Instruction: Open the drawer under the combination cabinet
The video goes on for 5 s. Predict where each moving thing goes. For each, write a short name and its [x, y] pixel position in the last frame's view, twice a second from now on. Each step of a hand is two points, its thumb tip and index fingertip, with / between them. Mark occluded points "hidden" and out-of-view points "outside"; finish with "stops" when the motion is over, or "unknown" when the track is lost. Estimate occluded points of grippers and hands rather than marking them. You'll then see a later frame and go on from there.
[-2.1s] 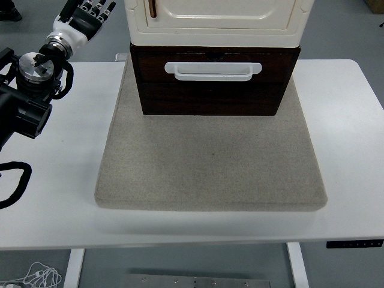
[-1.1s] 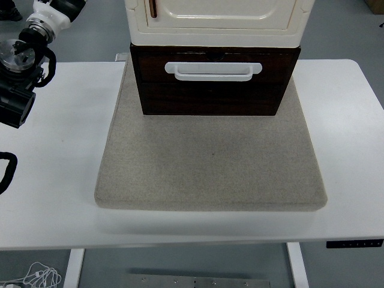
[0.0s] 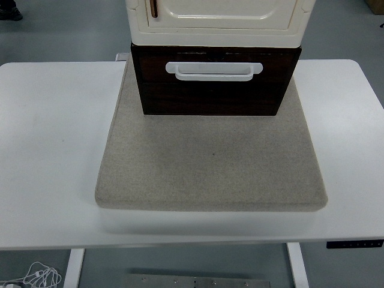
black and white robot hand: outside outside outside outside [208, 106]/[246, 53] [206, 110]/[236, 64] [206, 107]/[233, 63] [199, 102]/[221, 56] [199, 108]/[223, 67] [202, 113]/[227, 73] [204, 119]/[231, 81]

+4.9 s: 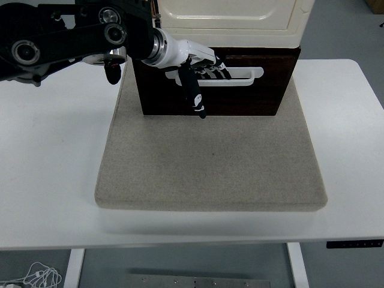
dark wooden drawer with white handle: [215, 71] [216, 75] [216, 79] [216, 81] stops
black and white robot hand: [203, 117]/[230, 79] [205, 125]/[235, 87] [203, 128]/[238, 92] [202, 132]/[240, 96] [203, 137]/[246, 102] [240, 106]/[297, 57] outside outside outside outside [40, 0]/[56, 0]

